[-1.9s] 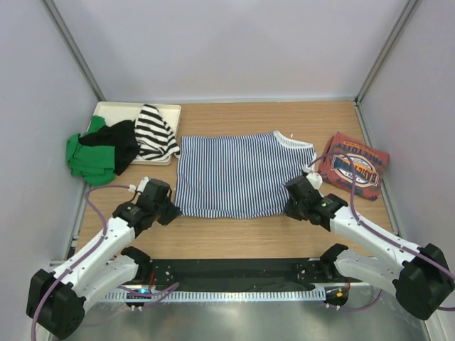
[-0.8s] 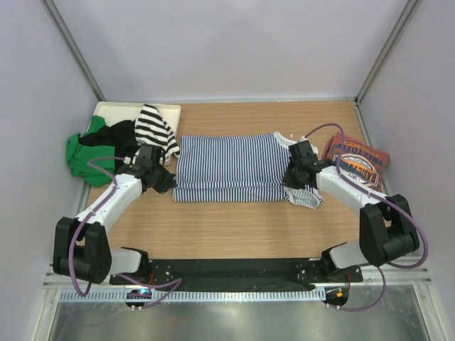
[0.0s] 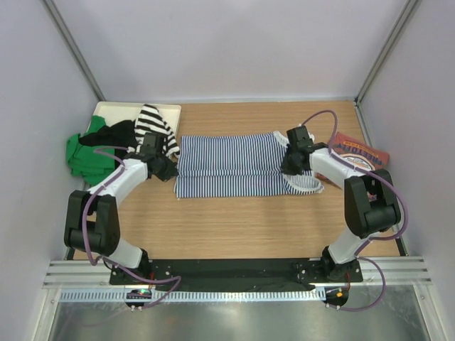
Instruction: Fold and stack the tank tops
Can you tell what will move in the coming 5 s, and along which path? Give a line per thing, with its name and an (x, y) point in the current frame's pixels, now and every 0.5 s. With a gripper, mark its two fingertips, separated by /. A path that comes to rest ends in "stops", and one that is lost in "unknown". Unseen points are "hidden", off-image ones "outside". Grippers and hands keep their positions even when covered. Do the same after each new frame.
blue and white striped tank top: (243, 166) (243, 166) (243, 166) (243, 166) (243, 165) (243, 166) (243, 177) (243, 185) stops
robot's left gripper: (176, 173)/(176, 173) (176, 175)/(176, 175) (169, 170)/(176, 162) (170, 199)/(178, 191) (170, 201)/(178, 194) (175, 192)/(179, 188) (174, 200)/(174, 200) (168, 218)/(175, 211) (166, 189)/(179, 180) (181, 151)/(193, 146) (181, 151)/(193, 147)
robot's right gripper: (284, 172)/(284, 172) (282, 171)/(282, 171) (282, 162)/(291, 166) (284, 190)/(293, 193) (282, 189)/(290, 193) (285, 189)/(287, 190) (287, 198)/(287, 198) (285, 213)/(294, 215) (280, 172)/(289, 174) (269, 144)/(278, 146) (271, 149)/(279, 151)

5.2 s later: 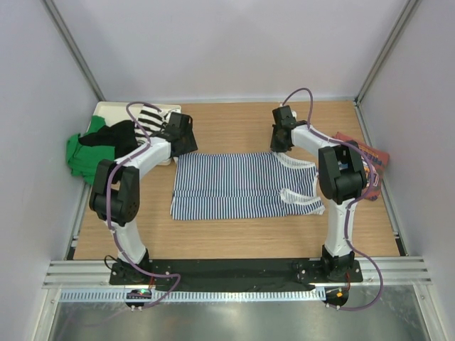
blue and white striped tank top: (243, 185) (243, 185) (243, 185) (243, 186) (245, 186) (245, 188) (246, 193) (246, 195) stops
robot's left gripper: (180, 152)/(193, 148) (182, 152)/(194, 148) (180, 151)/(192, 148) (181, 153)/(185, 152) (181, 154)/(181, 154) (180, 153)/(180, 153) (177, 168)/(177, 168) (176, 177)/(176, 177) (176, 197)/(178, 196) (164, 199)/(184, 189) (169, 204)/(186, 196)
robot's right gripper: (275, 150)/(277, 151) (279, 152)/(279, 152) (280, 152)/(280, 152) (280, 152)/(280, 152) (282, 155)/(282, 155) (285, 160)/(285, 160) (287, 169)/(287, 169) (287, 185)/(287, 185) (286, 201)/(288, 202) (289, 195)/(297, 200) (291, 197)/(302, 204)

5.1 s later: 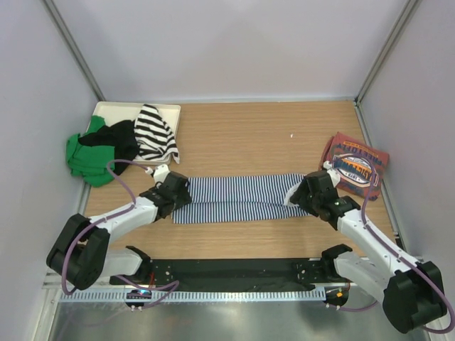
blue and white striped tank top: (245, 198) (243, 192) (241, 185) (240, 178) stops
robot's left gripper: (170, 204)/(186, 197) (180, 197)/(182, 196) (183, 201)/(184, 200) (218, 222)/(218, 222) (229, 239)/(248, 235) (206, 241)/(224, 237) (198, 221)/(215, 215) (207, 196)/(218, 192) (222, 177)/(222, 177) (211, 186)/(222, 182) (215, 220)/(224, 217)
robot's right gripper: (292, 198)/(304, 205) (296, 209)/(307, 218) (293, 194)/(294, 195) (260, 144)/(260, 144) (242, 126)/(251, 132) (251, 140)/(264, 146) (265, 194)/(277, 198) (262, 206)/(271, 208) (264, 211)/(265, 212) (263, 215)/(270, 216) (263, 229)/(271, 231)

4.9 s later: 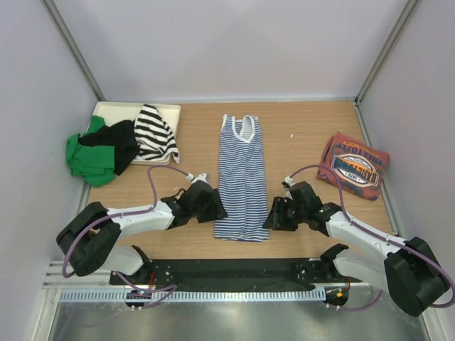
blue and white striped tank top: (242, 180) (242, 180) (242, 180) (241, 182) (240, 179) (240, 166) (240, 160) (242, 158) (242, 154) stops
robot's left gripper: (215, 216)/(226, 214) (215, 226)/(222, 224) (214, 233)/(218, 232) (215, 238)/(215, 237) (217, 226)/(217, 226) (219, 192)/(220, 192) (216, 168)/(216, 168) (219, 166)/(219, 165) (219, 155)/(220, 155) (217, 154)/(219, 153) (206, 158)/(222, 153)
robot's right gripper: (264, 226)/(272, 228) (264, 233)/(267, 234) (266, 236)/(267, 236) (268, 236)/(268, 236) (265, 219)/(265, 219) (261, 191)/(261, 191) (263, 165)/(263, 165) (265, 159)/(265, 159) (265, 149)/(265, 149) (258, 144)/(263, 146) (259, 151)/(275, 155)

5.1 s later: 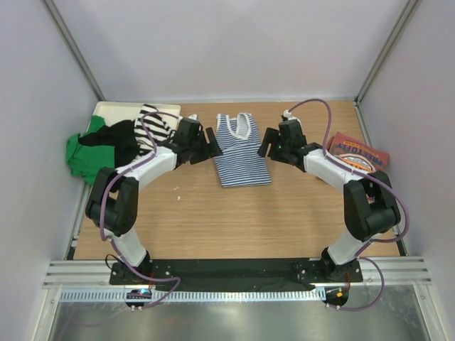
blue and white striped tank top: (242, 151) (241, 151) (240, 152) (242, 155) (246, 171) (249, 180) (250, 181) (250, 182) (246, 190) (248, 198) (250, 201)
robot's left gripper: (207, 159)/(222, 153) (217, 185)/(228, 181) (222, 185)/(229, 183) (225, 189)/(225, 189) (223, 207)/(224, 207) (217, 227)/(226, 227) (222, 223)/(233, 224) (231, 222)/(232, 222) (231, 231)/(231, 231) (242, 241)/(242, 241) (250, 249)/(250, 249)
robot's right gripper: (259, 152)/(275, 156) (259, 176)/(269, 179) (260, 178)/(269, 181) (267, 185)/(267, 185) (272, 202)/(273, 202) (275, 215)/(281, 217) (275, 218)/(282, 220) (278, 220)/(278, 220) (279, 216)/(279, 216) (284, 214)/(286, 214) (278, 223)/(291, 231)

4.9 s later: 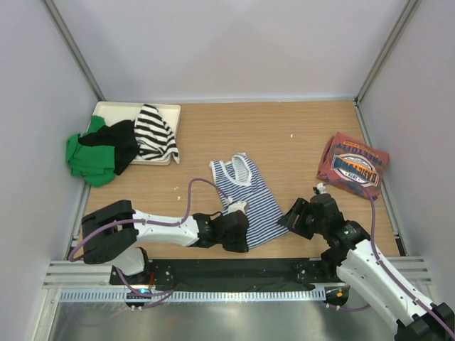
blue and white striped tank top: (250, 202) (250, 200) (251, 186) (250, 190) (255, 197) (264, 201) (269, 200) (268, 198) (273, 202) (278, 211) (280, 215)
robot's left gripper: (248, 249)/(248, 249) (244, 247)/(244, 247) (236, 227)/(237, 227) (237, 229)/(237, 229) (248, 237)/(248, 237) (264, 241)/(265, 241) (278, 235)/(279, 236) (268, 220)/(268, 220) (271, 228)/(272, 228) (273, 268)/(289, 274) (243, 208)/(258, 205)
robot's right gripper: (278, 222)/(289, 229) (281, 222)/(294, 230) (275, 218)/(282, 222) (279, 222)/(279, 222) (288, 210)/(288, 210) (299, 204)/(299, 204) (303, 202)/(303, 202) (298, 202)/(298, 202) (302, 203)/(302, 203) (314, 202)/(333, 218) (300, 205)/(317, 218)

